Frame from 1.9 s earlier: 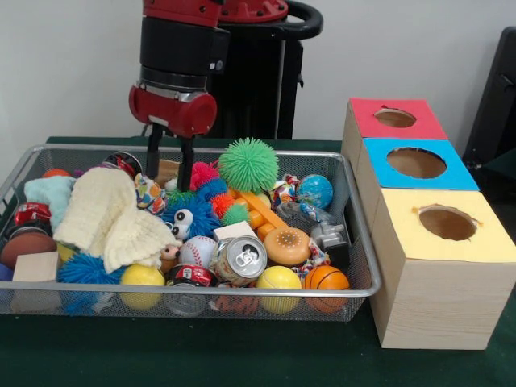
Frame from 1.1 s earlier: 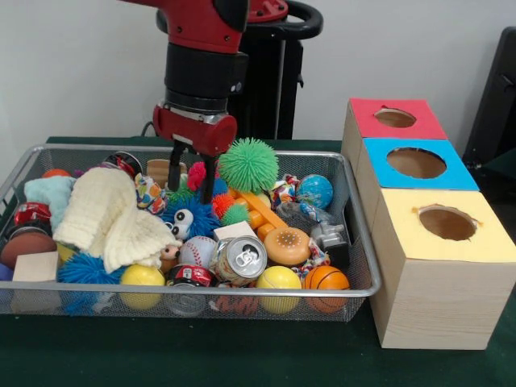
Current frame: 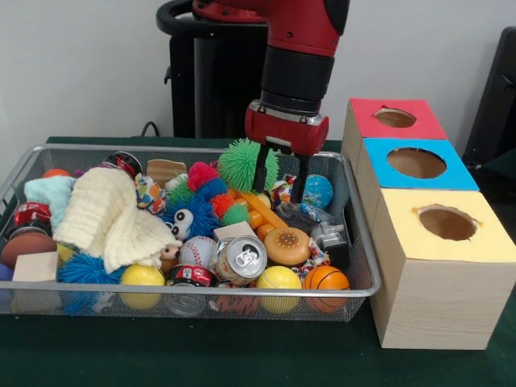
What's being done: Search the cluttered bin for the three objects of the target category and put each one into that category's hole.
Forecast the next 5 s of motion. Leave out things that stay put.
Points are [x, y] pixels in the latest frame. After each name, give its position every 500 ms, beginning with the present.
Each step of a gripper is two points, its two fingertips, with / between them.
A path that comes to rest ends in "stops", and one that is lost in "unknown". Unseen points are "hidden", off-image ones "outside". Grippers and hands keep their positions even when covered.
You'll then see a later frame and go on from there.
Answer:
gripper: [285, 198]/[257, 190] [274, 203]/[246, 195] [267, 219]/[242, 210] [275, 222]/[251, 213] [276, 211]/[252, 202] [275, 189]/[252, 180] [275, 183]/[253, 174] [276, 186]/[254, 176] [278, 192]/[256, 182] [293, 201]/[270, 191] [299, 205]/[276, 195]

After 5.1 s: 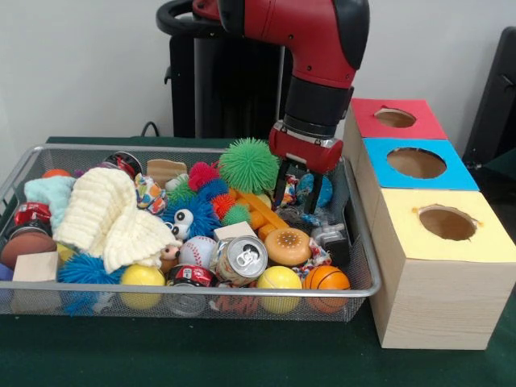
crushed clear plastic bottle with black cap: [316, 231] [314, 221] [314, 217] [322, 212] [324, 211] [325, 209] [322, 210] [318, 219] stops
gripper: [299, 207]/[276, 198] [297, 231]/[274, 223] [301, 221]/[278, 215] [294, 206]/[294, 206] [296, 203]/[296, 203] [297, 200]/[297, 200] [297, 175]/[297, 175] [293, 142]/[293, 142] [285, 122]/[285, 122] [297, 130]/[277, 124] [311, 135]/[289, 128]

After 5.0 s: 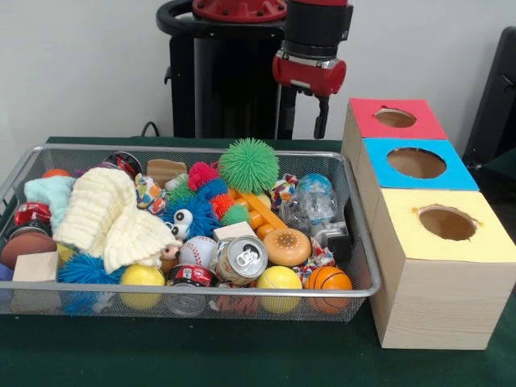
gripper: [310, 134]/[288, 127] [319, 149]/[297, 141] [315, 172]/[294, 164] [314, 178]/[293, 171] [317, 171]/[295, 164] [320, 154]/[298, 146] [327, 138]/[303, 131] [315, 142]/[291, 134] [299, 155]/[276, 147] [303, 183]/[279, 174] [325, 193]/[298, 183]

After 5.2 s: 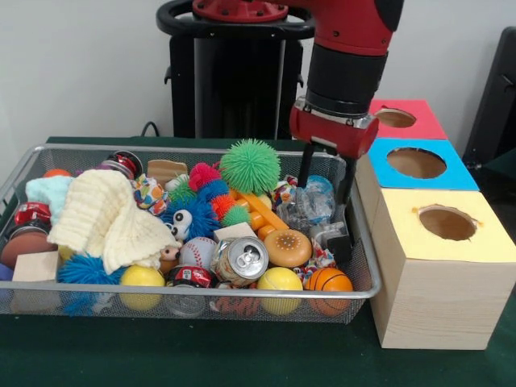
orange plastic toy: [258, 213] [258, 213] [258, 213] [258, 213] [263, 213] [269, 212] [269, 211] [269, 211] [269, 211] [266, 212] [263, 213]
gripper: [329, 198]/[302, 188] [323, 220]/[295, 209] [280, 242]/[254, 233] [275, 240]/[250, 232] [284, 212]/[261, 205] [290, 188]/[267, 181] [293, 179]/[271, 172] [294, 177]/[271, 170] [296, 175]/[273, 168] [303, 182]/[281, 173] [309, 193]/[287, 184]

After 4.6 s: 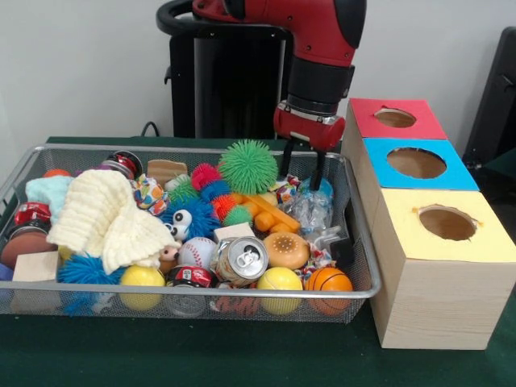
orange plastic toy: [265, 212] [262, 213] [260, 214] [259, 214] [257, 215] [256, 215] [256, 215] [255, 215] [253, 215] stops
gripper: [304, 184]/[282, 176] [309, 193]/[287, 185] [306, 194]/[284, 186] [305, 197]/[283, 188] [314, 218]/[292, 209] [313, 225]/[291, 216] [312, 225]/[290, 216] [312, 223]/[289, 214] [305, 205]/[282, 196] [301, 203]/[277, 196] [292, 208]/[268, 202]

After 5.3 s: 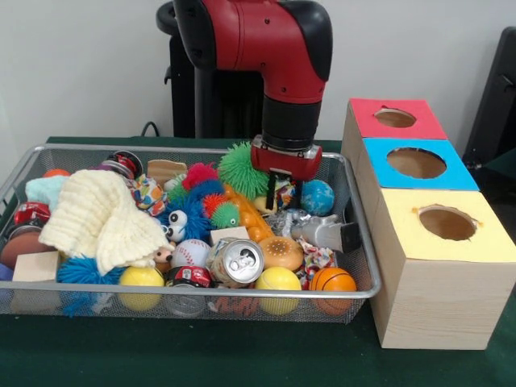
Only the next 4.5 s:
gripper: [286, 213]/[268, 208] [276, 215]/[276, 215] [276, 216]/[276, 216] [276, 203]/[276, 203] [278, 171]/[278, 171] [274, 147]/[274, 147] [283, 148]/[259, 144] [277, 153]/[255, 146] [273, 175]/[254, 164] [259, 211]/[242, 197]

